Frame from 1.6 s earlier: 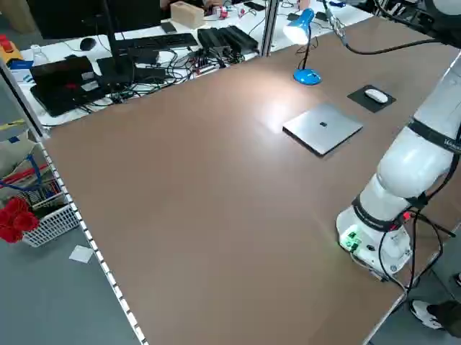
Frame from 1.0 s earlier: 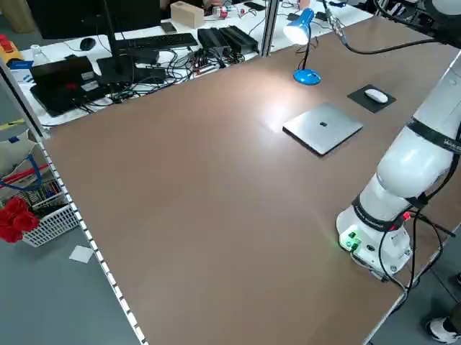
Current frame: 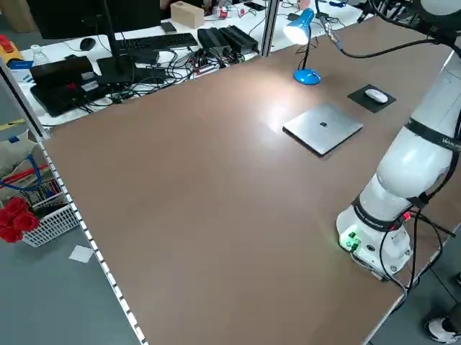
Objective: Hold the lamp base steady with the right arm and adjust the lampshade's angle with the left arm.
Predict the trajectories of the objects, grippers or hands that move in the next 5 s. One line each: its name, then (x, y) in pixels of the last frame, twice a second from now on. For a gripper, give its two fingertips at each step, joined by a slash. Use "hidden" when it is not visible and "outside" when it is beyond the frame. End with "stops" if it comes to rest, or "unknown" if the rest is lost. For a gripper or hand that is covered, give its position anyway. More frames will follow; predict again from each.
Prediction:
left gripper: outside outside outside outside outside (305, 11)/(317, 13) (301, 14)/(316, 17) (299, 17)/(314, 19) (297, 20)/(313, 22) (296, 22)/(312, 25) (296, 23)/(311, 27)
right gripper: (357, 20)/(359, 22) (332, 42)/(335, 44) (312, 60)/(314, 62) (308, 62)/(311, 65) (305, 65)/(307, 68) (302, 68)/(305, 71) stops

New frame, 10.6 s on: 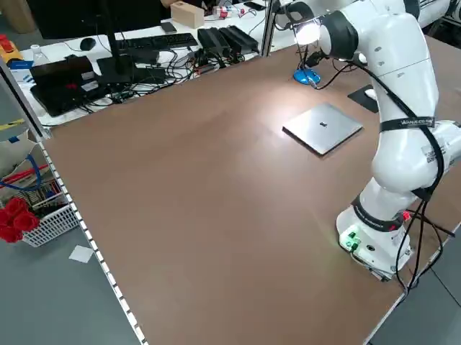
left gripper: (297, 29)/(312, 25) (298, 29)/(312, 25) (297, 30)/(313, 24) (296, 27)/(314, 20) (295, 23)/(314, 16) (294, 17)/(313, 10) (293, 12)/(311, 5) outside outside outside outside
right gripper: (301, 68)/(304, 71) (301, 68)/(304, 71) (301, 68)/(304, 71) (301, 68)/(304, 71) (300, 66)/(305, 72) (299, 65)/(305, 72) (301, 64)/(307, 71) (309, 60)/(313, 68) (316, 58)/(318, 65) outside outside

